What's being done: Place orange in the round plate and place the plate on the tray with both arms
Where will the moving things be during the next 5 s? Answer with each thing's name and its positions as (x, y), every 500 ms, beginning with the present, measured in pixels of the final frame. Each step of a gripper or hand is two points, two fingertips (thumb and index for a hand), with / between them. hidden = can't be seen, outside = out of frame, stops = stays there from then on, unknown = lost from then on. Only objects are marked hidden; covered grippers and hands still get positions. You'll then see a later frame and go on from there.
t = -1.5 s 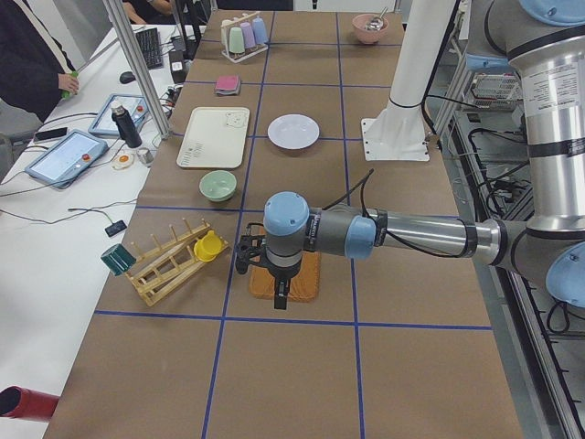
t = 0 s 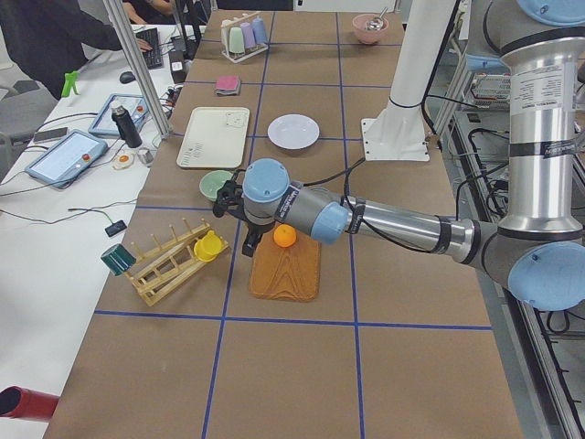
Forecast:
orange: (285, 236) (285, 236) (285, 236) (285, 234) (280, 207) (275, 181) (273, 157) (283, 144) (291, 133) stops
standing person's hand: (144, 42)/(151, 48) (144, 42)/(151, 48) (144, 42)/(151, 48) (144, 43)/(150, 49) (139, 52)/(145, 59) (135, 62)/(140, 68) (131, 70)/(136, 76) stops
robot's left gripper: (251, 249)/(264, 220) (255, 233)/(265, 207) (271, 236)/(280, 214) (280, 243)/(288, 223) (281, 246)/(290, 228) (277, 213)/(283, 197) (274, 159)/(277, 145) (286, 140)/(287, 128) (292, 139)/(292, 127) (286, 138)/(287, 123) (254, 165)/(261, 148)
robot's right gripper: (300, 8)/(295, 2) (295, 13)/(292, 7) (294, 16)/(292, 9) (295, 16)/(293, 9) (295, 16)/(293, 9) (292, 16)/(291, 9) (285, 19)/(285, 13) (283, 23)/(283, 17) (282, 24)/(282, 19) (276, 30)/(278, 26) (276, 47)/(283, 47)

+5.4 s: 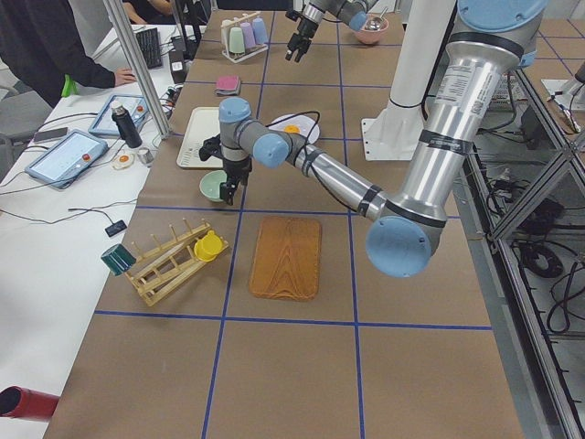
orange: (291, 134) (291, 134) (291, 134) (291, 134) (289, 133) (280, 132) (272, 131) (250, 128) (223, 124) (220, 126) (218, 129)
white round plate: (293, 132) (293, 132) (293, 132) (293, 132) (292, 131) (286, 128) (280, 125) (259, 120) (232, 117) (225, 124) (217, 131)
standing person's hand: (129, 70)/(136, 77) (128, 70)/(135, 76) (120, 65)/(127, 71) (111, 59)/(117, 66) (102, 55)/(107, 63) (94, 60)/(95, 69) (85, 65)/(83, 75) (100, 67)/(101, 76) (126, 67)/(134, 74) stops
robot's left gripper: (228, 210)/(242, 192) (217, 282)/(237, 259) (219, 298)/(237, 272) stops
robot's right gripper: (289, 63)/(297, 65) (310, 80)/(319, 84) (320, 103)/(329, 109) (309, 112)/(321, 119) (301, 120)/(310, 125) (301, 126)/(304, 127) (295, 117)/(296, 117) (275, 102)/(275, 103) (242, 109)/(243, 109) (229, 120)/(231, 122) (242, 109)/(254, 111)

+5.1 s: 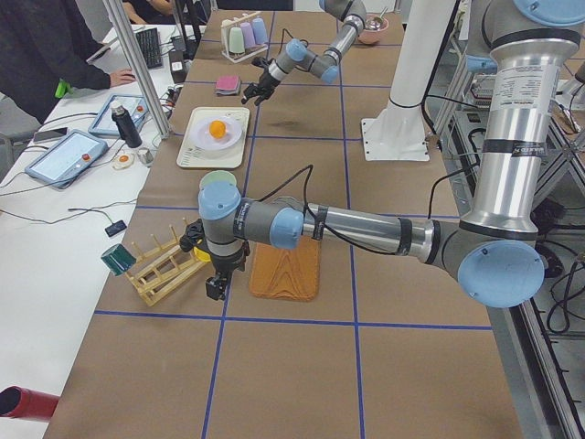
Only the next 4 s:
green-handled reacher tool: (86, 64) (86, 64) (86, 64) (86, 64) (86, 64) (83, 63) (71, 57) (50, 45) (30, 33)
standing person's hand: (128, 70)/(136, 77) (128, 70)/(136, 77) (128, 70)/(136, 77) (128, 70)/(136, 77) (128, 70)/(136, 77) (104, 63)/(105, 71) (76, 56)/(73, 65) (60, 54)/(62, 61) (44, 51)/(50, 57)
robot's left gripper: (222, 298)/(240, 272) (224, 293)/(242, 266) (232, 300)/(249, 273) (245, 316)/(257, 284) (246, 317)/(257, 284) (245, 311)/(257, 278) stops
robot's right gripper: (243, 105)/(255, 106) (245, 66)/(253, 59) (256, 31)/(258, 22) (280, 9)/(278, 0) (296, 1)/outside stops

